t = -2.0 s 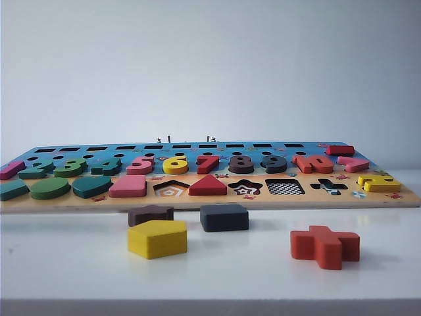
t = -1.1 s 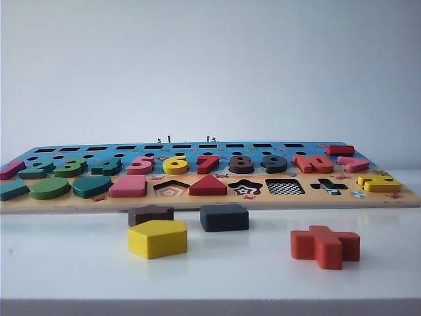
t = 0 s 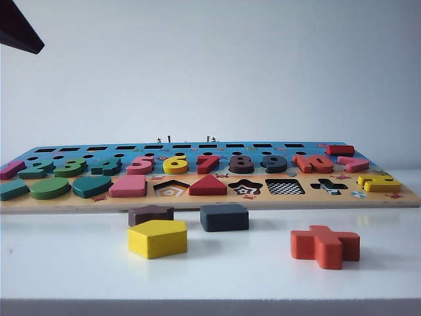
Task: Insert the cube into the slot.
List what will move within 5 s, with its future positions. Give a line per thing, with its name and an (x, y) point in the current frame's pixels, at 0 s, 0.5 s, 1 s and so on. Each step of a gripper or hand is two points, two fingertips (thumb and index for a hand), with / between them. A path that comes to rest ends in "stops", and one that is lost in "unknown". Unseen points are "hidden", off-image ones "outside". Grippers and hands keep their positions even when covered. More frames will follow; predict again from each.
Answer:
robot's left gripper: (51, 60)/(51, 60) (83, 14)/(83, 14) (75, 23)/(75, 23) (77, 40)/(77, 40) (81, 42)/(81, 42) stops
robot's right gripper: outside outside outside (311, 31)/(311, 31) (258, 21)/(258, 21) (220, 47)/(232, 67) (190, 93)/(190, 92) (197, 175)/(195, 161) (203, 226)/(201, 204) (204, 234)/(202, 211) (211, 243)/(208, 223)

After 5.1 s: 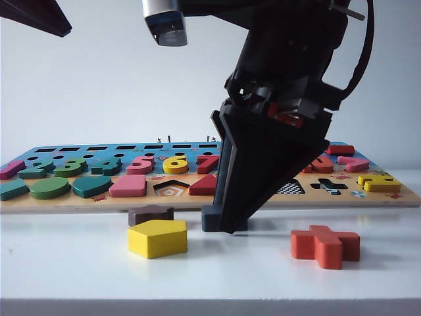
dark blue square block: (224, 218) (227, 198) (257, 167) (291, 141) (291, 162) (288, 177) (285, 177) (287, 182) stops
robot's right gripper: (213, 247)/(210, 226) (214, 239)/(212, 224) (239, 169)/(237, 157) (286, 157)/(282, 146) (281, 176)/(277, 163) (285, 197)/(279, 183) (280, 195)/(275, 180) (281, 201)/(276, 186) (281, 200)/(276, 185) (279, 204)/(275, 184) (278, 203)/(274, 181)

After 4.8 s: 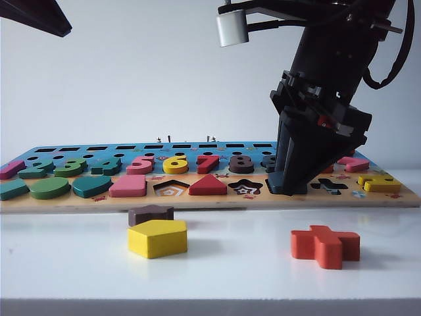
robot's right gripper: (279, 205)/(274, 183) (273, 183)/(270, 163) (288, 158)/(288, 158) (317, 180)/(316, 180) (315, 196)/(315, 196) (307, 193)/(307, 193) (301, 191)/(301, 191) (320, 166)/(320, 166) (301, 56)/(303, 56) (341, 25)/(349, 26) (387, 34)/(397, 34)

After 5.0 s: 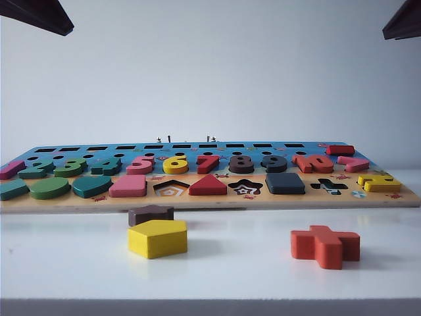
dark blue square block: (285, 184) (285, 184) (285, 184) (285, 184) (285, 184) (285, 184) (285, 184) (285, 184) (286, 184) (257, 163) (196, 215)
yellow pentagon block: (158, 238) (158, 238) (158, 238) (158, 238) (158, 238) (158, 238) (158, 238) (158, 238) (158, 238) (176, 236) (253, 228)
human hand: outside outside outside outside outside outside outside outside (307, 176)/(272, 179) (281, 156)/(236, 160) (228, 208)/(166, 210)
robot's left gripper: (82, 42)/(82, 42) (73, 35)/(73, 35) (13, 73)/(13, 73) outside outside outside stops
robot's right gripper: (388, 34)/(397, 35) outside outside outside outside outside stops

